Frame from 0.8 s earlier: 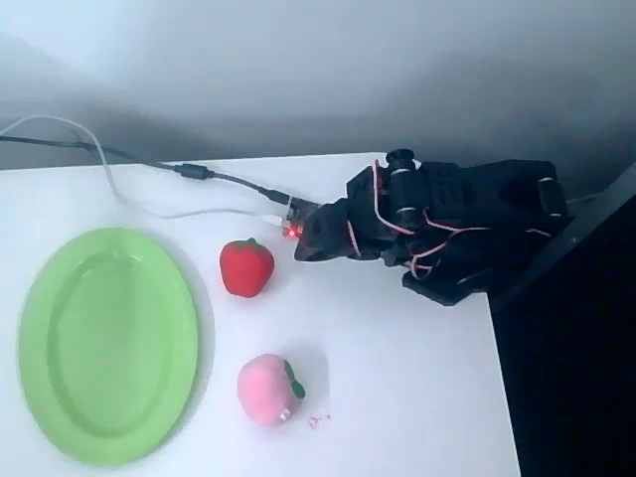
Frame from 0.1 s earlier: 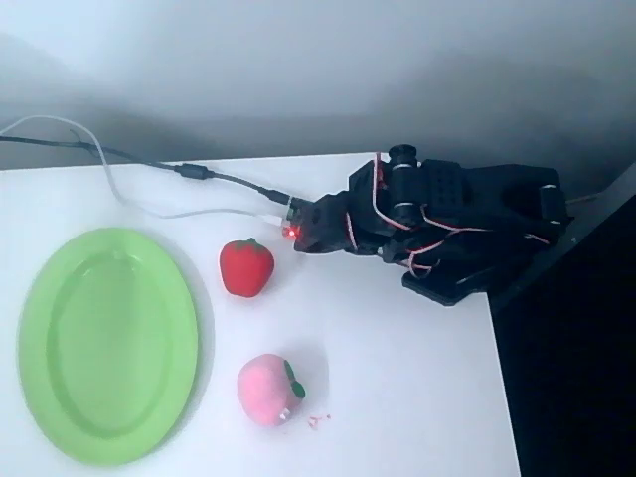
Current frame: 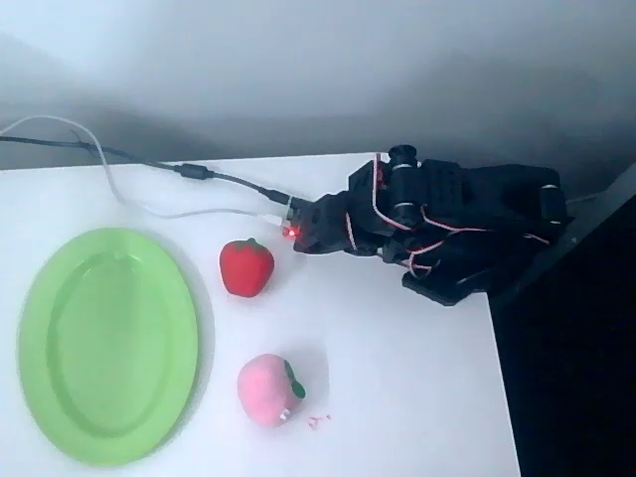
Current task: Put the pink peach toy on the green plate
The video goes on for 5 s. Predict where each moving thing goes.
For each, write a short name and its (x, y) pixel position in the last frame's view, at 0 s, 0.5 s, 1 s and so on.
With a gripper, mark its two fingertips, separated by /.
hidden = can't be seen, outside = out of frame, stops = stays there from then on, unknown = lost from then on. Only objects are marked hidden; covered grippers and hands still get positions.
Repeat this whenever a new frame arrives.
pink peach toy: (270, 390) (270, 390) (270, 390) (272, 400) (274, 411) (170, 378) (101, 354) stops
black robot gripper: (294, 248)/(300, 250) (252, 269)/(258, 271) (261, 415)/(281, 396) (262, 424)/(284, 399) (262, 432)/(286, 403) (154, 381)/(210, 363) (81, 347)/(158, 335) (65, 335)/(177, 316) (111, 274)/(151, 271) (249, 262)/(258, 264) (288, 259)/(293, 261)

